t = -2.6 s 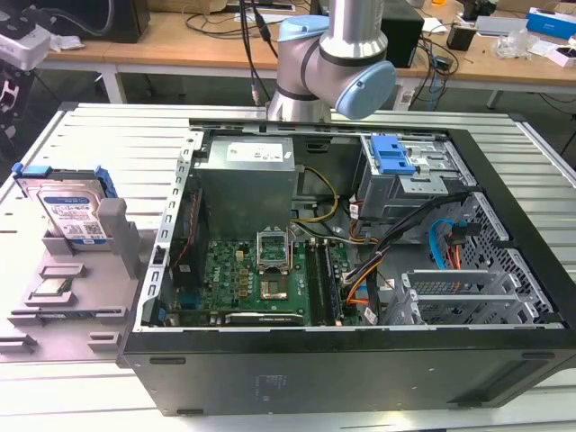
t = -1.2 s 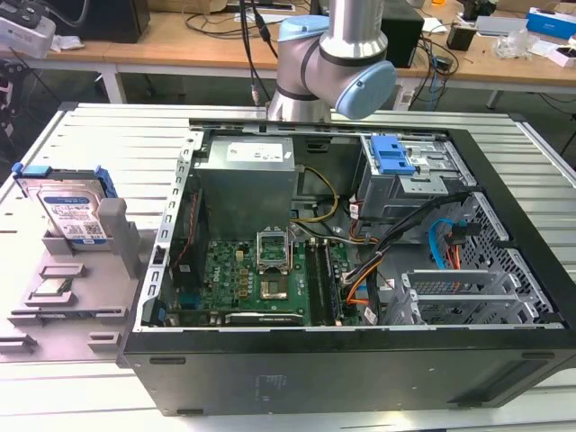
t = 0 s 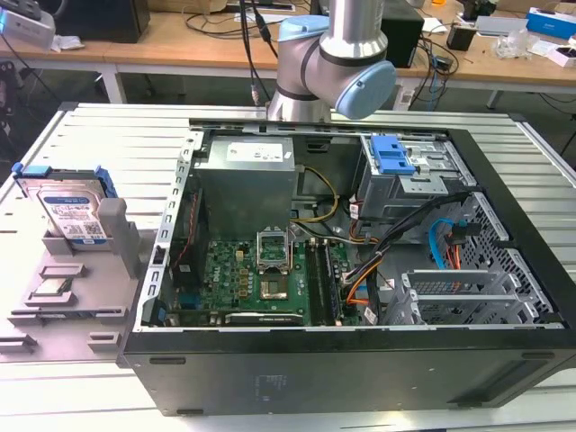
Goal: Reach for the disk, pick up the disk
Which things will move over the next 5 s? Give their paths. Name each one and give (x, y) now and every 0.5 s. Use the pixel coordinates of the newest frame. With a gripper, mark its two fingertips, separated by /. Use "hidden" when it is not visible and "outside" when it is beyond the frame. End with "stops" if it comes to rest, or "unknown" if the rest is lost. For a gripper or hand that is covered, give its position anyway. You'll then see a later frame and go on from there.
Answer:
black two-finger gripper: (0, 163)/(13, 143) (0, 164)/(13, 142) (0, 165)/(13, 141) (0, 165)/(13, 141) (0, 165)/(13, 141) (0, 165)/(13, 141) (0, 165)/(13, 142) (1, 165)/(14, 142) (4, 168)/(18, 144) (10, 173)/(26, 149) (17, 179)/(34, 153)

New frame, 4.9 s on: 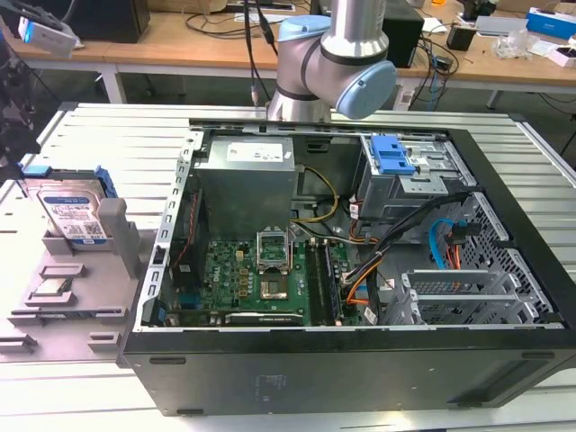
black two-finger gripper: (15, 177)/(32, 152) (25, 183)/(41, 158) (35, 191)/(50, 166) (41, 198)/(55, 172) (45, 202)/(58, 177) (49, 206)/(61, 182) (52, 207)/(62, 187) (54, 207)/(61, 191) stops

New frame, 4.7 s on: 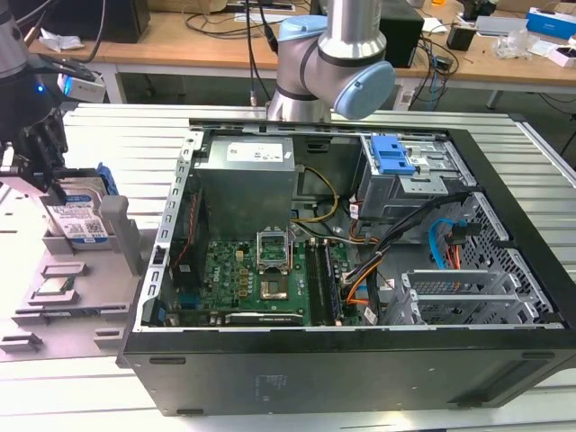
hard disk in blue caddy: (75, 209) (75, 209) (75, 208) (75, 208) (73, 203) (71, 195) (69, 188) (66, 180) (65, 176) (64, 172) (62, 169)
black two-finger gripper: (56, 204)/(60, 194) (56, 204)/(60, 194) (55, 203)/(60, 193) (55, 203)/(59, 193) (53, 198)/(57, 188) (49, 189)/(54, 179) (46, 181)/(51, 171) (42, 173)/(47, 163) (40, 168)/(45, 158) (38, 165)/(44, 155) (37, 161)/(42, 151)

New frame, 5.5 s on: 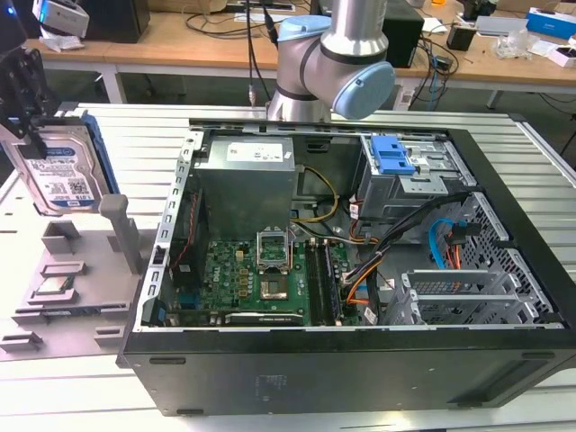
hard disk in blue caddy: (61, 166) (59, 159) (57, 151) (55, 144) (51, 134) (47, 124) (43, 114) (40, 104) (33, 87) (26, 71) (22, 60)
black two-finger gripper: (35, 158)/(40, 148) (32, 150)/(38, 140) (29, 142)/(35, 133) (25, 134)/(31, 125) (20, 123)/(26, 114) (14, 111)/(21, 103) (9, 100)/(16, 92) (4, 89)/(11, 81) outside outside outside

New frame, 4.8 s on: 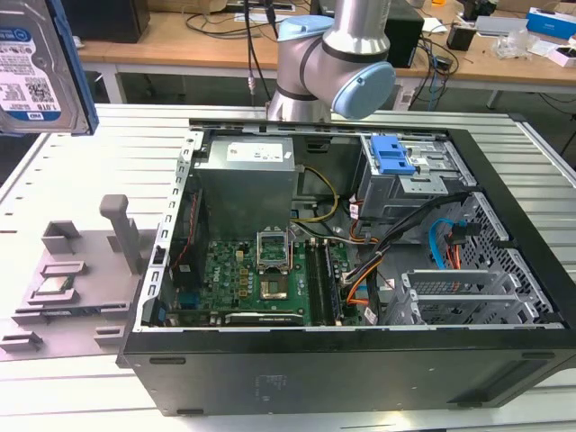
hard disk in blue caddy: (23, 61) (27, 60) (40, 61) (60, 62) (85, 62) (117, 63) (149, 64) (182, 65) (207, 64) (236, 64) (266, 64)
black two-finger gripper: outside outside (2, 41)/(9, 34) (25, 42)/(31, 35) (53, 43)/(58, 36) (89, 44)/(94, 37) (126, 45)/(129, 39) (162, 47)/(165, 40) (189, 46)/(191, 39) (219, 46)/(220, 39) (251, 47)/(252, 40)

